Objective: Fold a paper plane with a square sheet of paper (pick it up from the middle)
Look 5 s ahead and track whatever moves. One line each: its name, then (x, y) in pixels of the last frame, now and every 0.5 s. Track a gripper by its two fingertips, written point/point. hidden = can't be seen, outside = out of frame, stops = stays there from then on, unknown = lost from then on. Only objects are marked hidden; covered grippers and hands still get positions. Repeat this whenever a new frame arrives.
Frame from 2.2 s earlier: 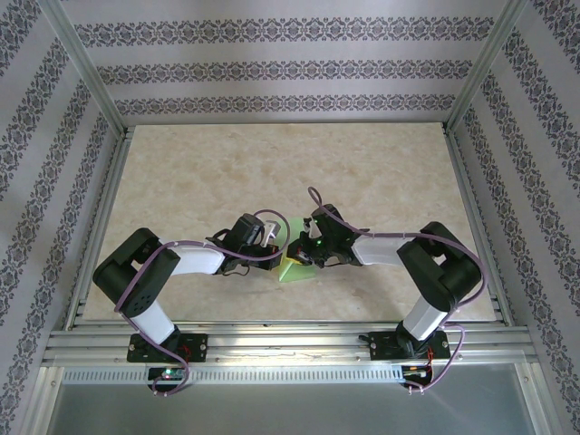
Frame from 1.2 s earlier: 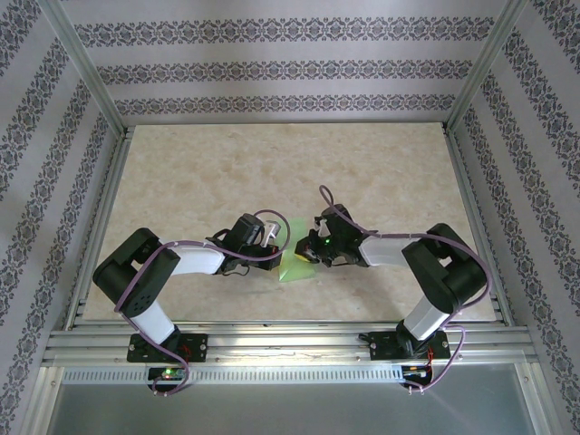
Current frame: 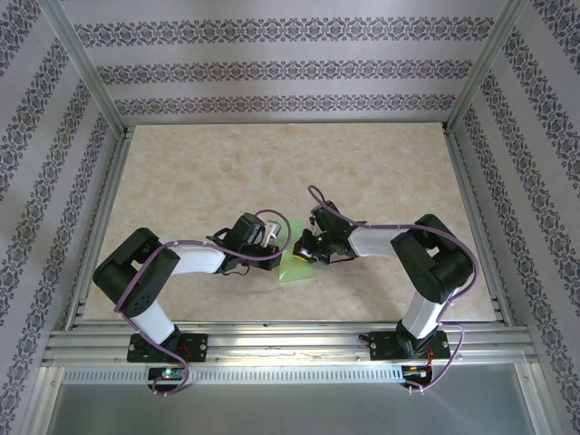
robot's left gripper: (280, 258)/(280, 258) (280, 258)/(280, 258) (280, 258)/(280, 258) (280, 258)/(280, 258) (280, 258)/(280, 258) (280, 258)/(280, 258) (280, 258)/(281, 258) (281, 248)/(282, 248) (296, 263)/(296, 263) (294, 271)/(294, 271) (292, 276)/(292, 276)
robot's right gripper: (295, 254)/(295, 254) (303, 249)/(303, 249) (303, 245)/(303, 245) (307, 248)/(307, 248) (304, 243)/(304, 243) (294, 253)/(294, 253) stops

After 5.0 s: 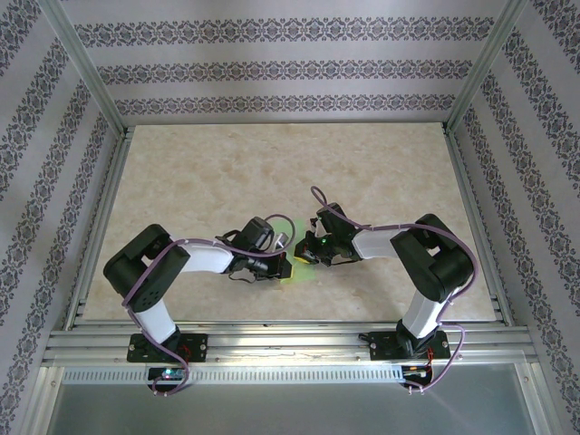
robot's left gripper: (292, 276)/(292, 276) (281, 284)/(281, 284) (291, 264)/(291, 264) (289, 270)/(289, 270) (289, 271)/(289, 271) (289, 271)/(289, 271) (288, 271)/(288, 271) (286, 273)/(286, 273) (286, 273)/(286, 273) (293, 264)/(293, 264) (297, 267)/(297, 267)
robot's right gripper: (295, 256)/(295, 256) (295, 256)/(295, 256) (295, 256)/(295, 256) (296, 256)/(296, 256) (291, 261)/(291, 261) (304, 249)/(304, 249) (306, 240)/(306, 240) (300, 254)/(300, 254) stops

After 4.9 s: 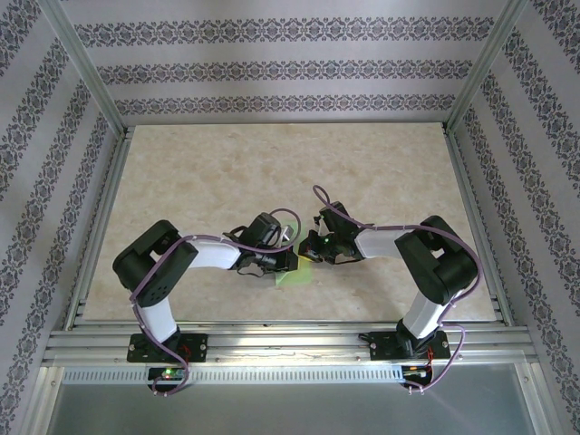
light green paper: (290, 253) (290, 253) (291, 253) (291, 253) (291, 253) (291, 253) (291, 253) (291, 253) (290, 253) (293, 251) (314, 244)
robot's left gripper: (298, 267)/(298, 267) (289, 275)/(289, 275) (273, 290)/(273, 290) (285, 252)/(286, 252) (284, 260)/(284, 260) (284, 261)/(284, 261) (284, 262)/(284, 262) (284, 262)/(284, 262) (284, 262)/(284, 262) (281, 258)/(286, 258) (259, 236)/(271, 237)
robot's right gripper: (300, 254)/(300, 254) (300, 254)/(300, 254) (300, 255)/(300, 255) (298, 248)/(301, 250) (305, 262)/(309, 265) (302, 272)/(308, 276) (297, 264)/(304, 269) (294, 253)/(303, 258) (295, 249)/(299, 252) (298, 250)/(298, 250) (318, 235)/(318, 235)

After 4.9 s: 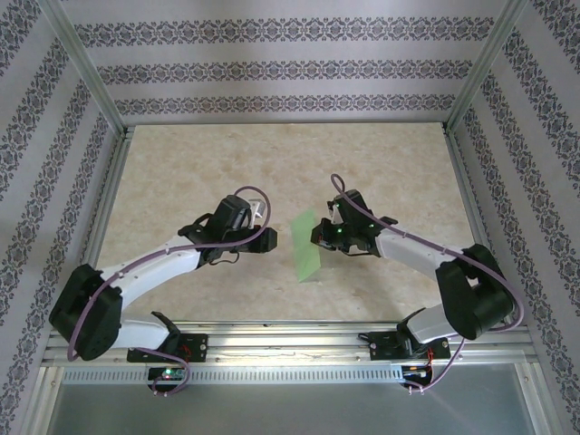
light green paper: (306, 245) (344, 239) (328, 236) (304, 243) stops
robot's left gripper: (265, 238)/(276, 239) (236, 233)/(263, 235) (208, 232)/(237, 228) (206, 236)/(232, 231) (247, 246)/(263, 242) (264, 249)/(277, 244) (272, 247)/(282, 243) (277, 246)/(285, 242) (281, 247)/(287, 244) stops
robot's right gripper: (312, 239)/(312, 239) (340, 223)/(340, 223) (319, 224)/(319, 224) (279, 245)/(292, 240) (322, 239)/(324, 240) (317, 248)/(318, 248) (313, 248)/(313, 249) stops

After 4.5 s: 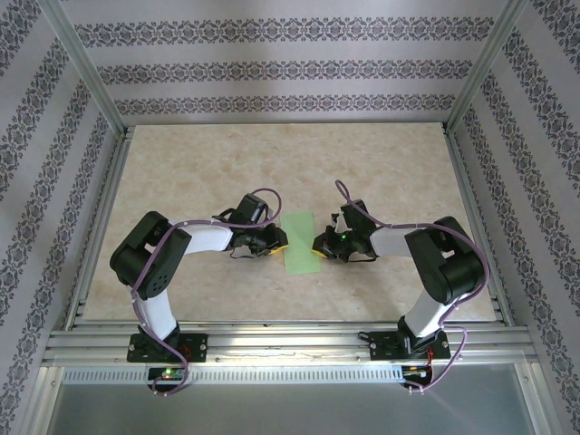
robot's right gripper: (312, 249)/(312, 250) (312, 249)/(312, 250) (312, 249)/(312, 250) (312, 249)/(313, 250) (312, 249)/(313, 250) (311, 249)/(313, 250) (306, 245)/(312, 247) (293, 271)/(299, 263) (288, 277)/(295, 264) (283, 283)/(291, 266) (284, 285)/(291, 269)

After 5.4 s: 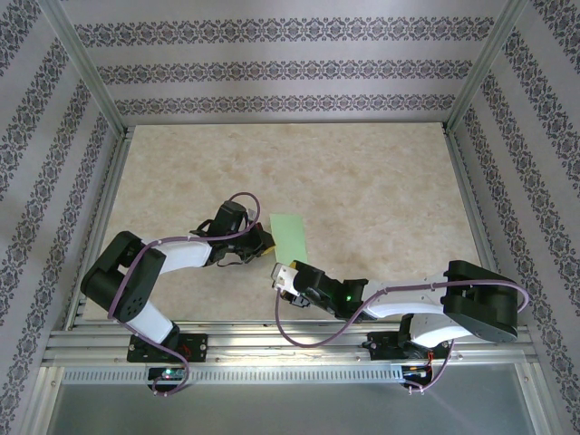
robot's left gripper: (275, 244)/(275, 244) (275, 244)/(275, 244) (275, 244)/(275, 244) (275, 244)/(275, 244) (274, 245)/(274, 245) (274, 245)/(274, 245) (258, 244)/(269, 235) (262, 221)/(271, 216) (284, 219)/(290, 216) (287, 229)/(292, 226) (288, 229)/(292, 227)
robot's right gripper: (283, 285)/(290, 268) (282, 283)/(290, 266) (279, 276)/(285, 265) (279, 272)/(283, 265) (280, 269)/(282, 266) (282, 266)/(282, 266) (284, 259)/(284, 259) (278, 259)/(278, 259) (281, 262)/(281, 262) (282, 259)/(282, 259) (290, 256)/(290, 256)

